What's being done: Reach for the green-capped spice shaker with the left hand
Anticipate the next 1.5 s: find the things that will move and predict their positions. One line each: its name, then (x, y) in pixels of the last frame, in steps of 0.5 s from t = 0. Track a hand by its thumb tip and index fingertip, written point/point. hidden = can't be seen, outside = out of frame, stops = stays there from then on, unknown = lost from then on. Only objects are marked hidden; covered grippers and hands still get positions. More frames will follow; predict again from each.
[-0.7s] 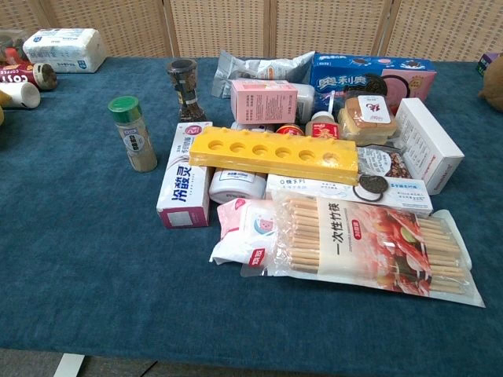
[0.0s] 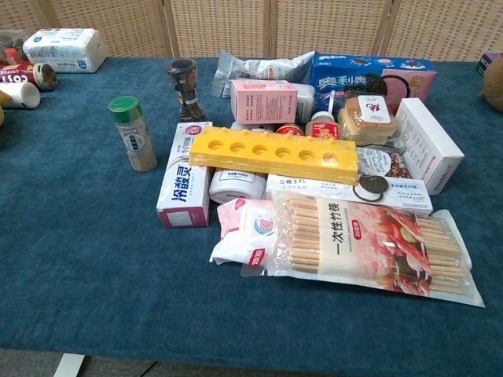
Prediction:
green-capped spice shaker: (134, 135) (134, 135) (134, 135) (122, 133)
left robot hand: outside outside (94, 159)/(95, 109) (153, 121)/(138, 105)

